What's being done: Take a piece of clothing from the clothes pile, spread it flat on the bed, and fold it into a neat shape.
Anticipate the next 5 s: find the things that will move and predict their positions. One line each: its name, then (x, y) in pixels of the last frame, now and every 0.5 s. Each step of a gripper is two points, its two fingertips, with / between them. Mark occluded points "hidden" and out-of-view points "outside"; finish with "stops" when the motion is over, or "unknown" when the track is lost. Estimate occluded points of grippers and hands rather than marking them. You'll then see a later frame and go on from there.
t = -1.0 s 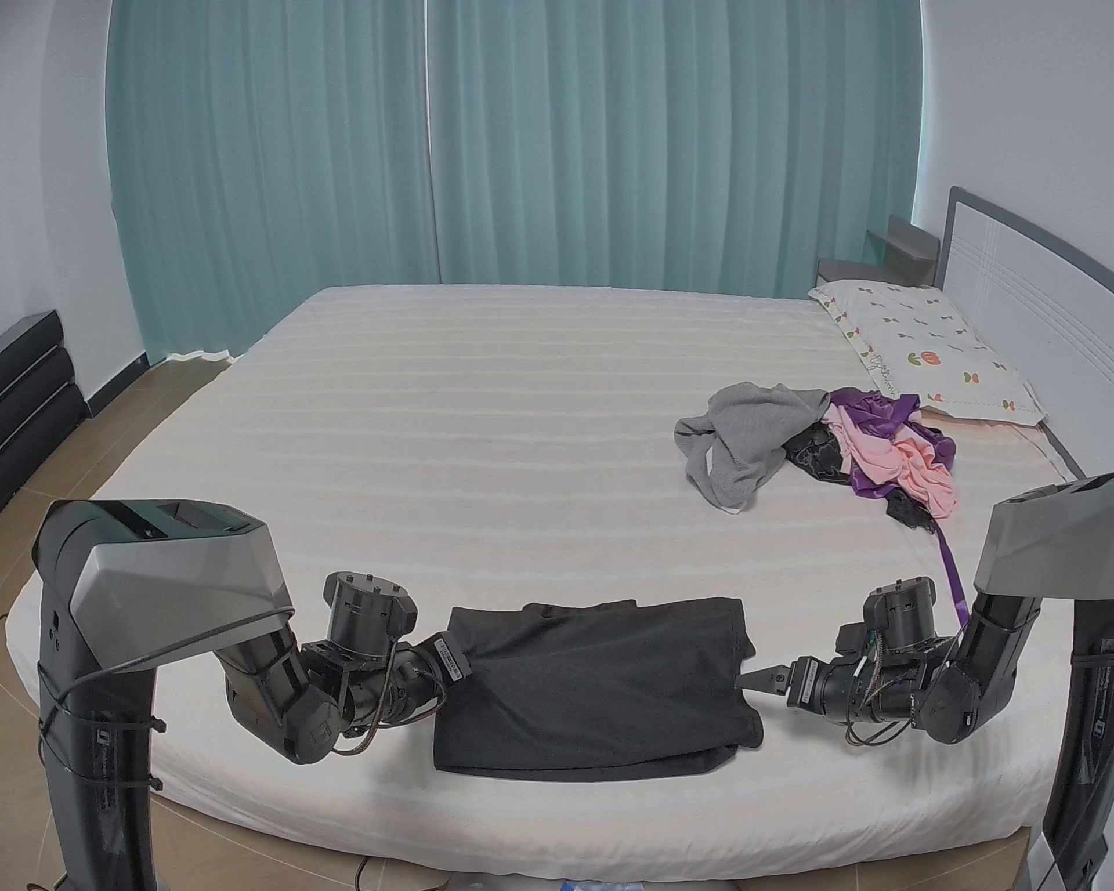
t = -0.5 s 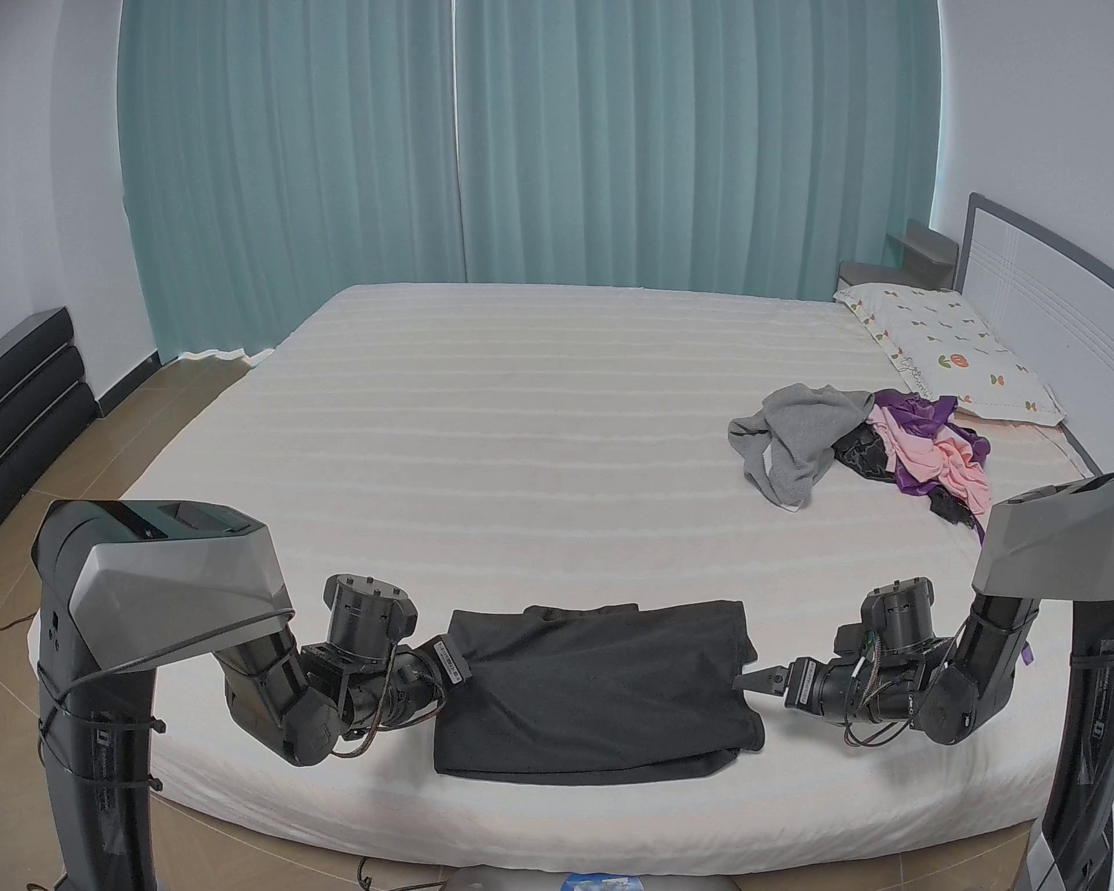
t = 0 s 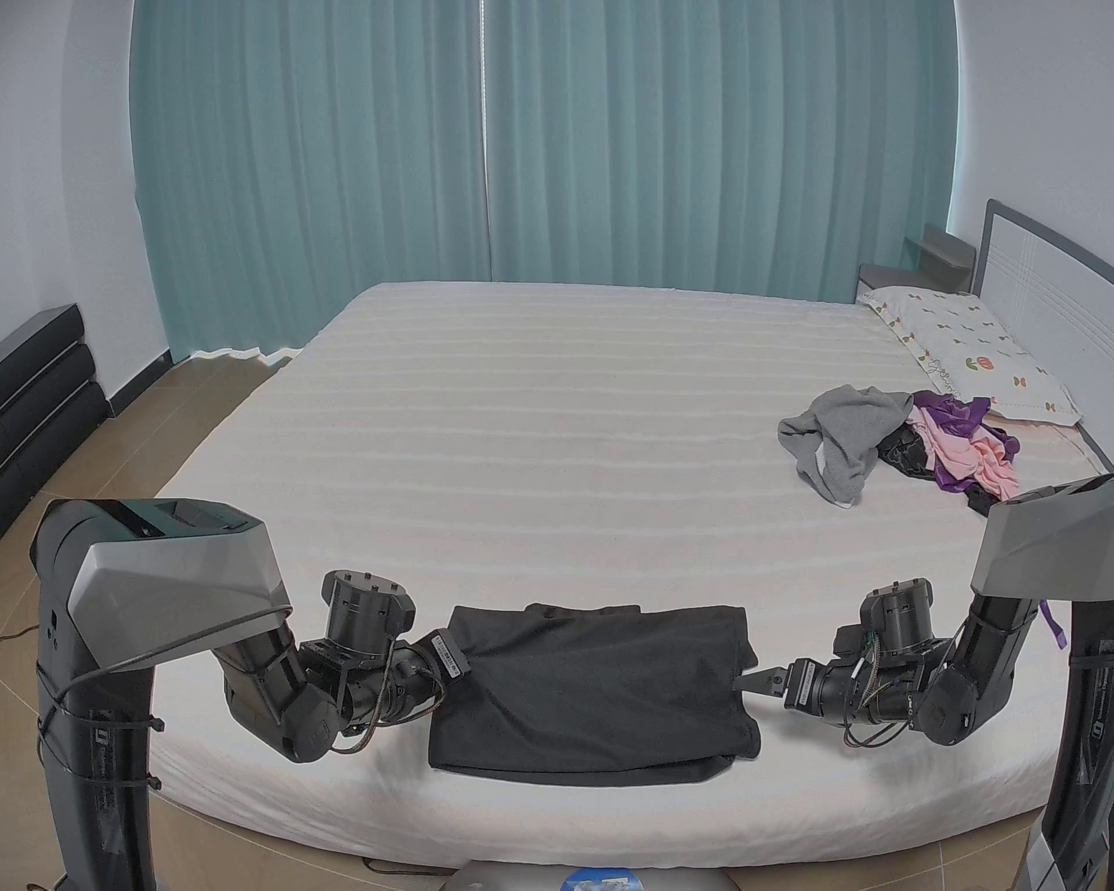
robot's left gripper: (454, 662)/(459, 659) (454, 668)/(459, 665) (461, 685)/(473, 678) (446, 677)/(507, 635) (465, 650)/(500, 630) (459, 634)/(463, 631) (429, 654)/(475, 614) (346, 620)/(400, 566) (227, 579)/(285, 524) (92, 627)/(144, 599) outside/(22, 666)
robot's right gripper: (737, 686)/(790, 707) (737, 686)/(790, 707) (736, 673)/(787, 696) (724, 657)/(775, 684) (714, 654)/(765, 681) (716, 657)/(768, 685) (726, 644)/(777, 673) (788, 608)/(837, 642) (903, 562)/(944, 594) (990, 628)/(1031, 631) (1037, 745)/(1087, 719)

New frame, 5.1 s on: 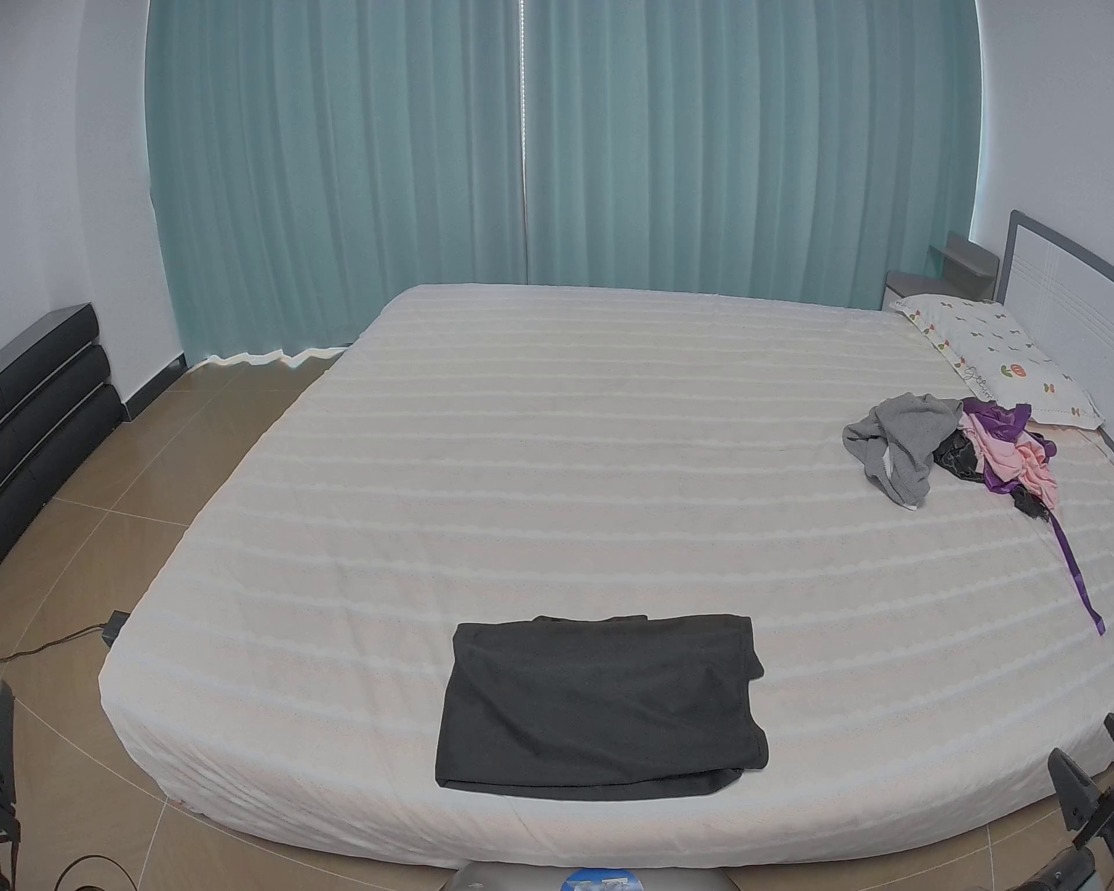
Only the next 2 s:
robot's left gripper: outside/(10, 685) outside/(38, 732) (38, 726)/(116, 772) stops
robot's right gripper: (1051, 750)/(1103, 718) (1083, 721)/outside (1058, 737)/outside (1044, 751)/(1105, 709) (1045, 750)/(1105, 708)

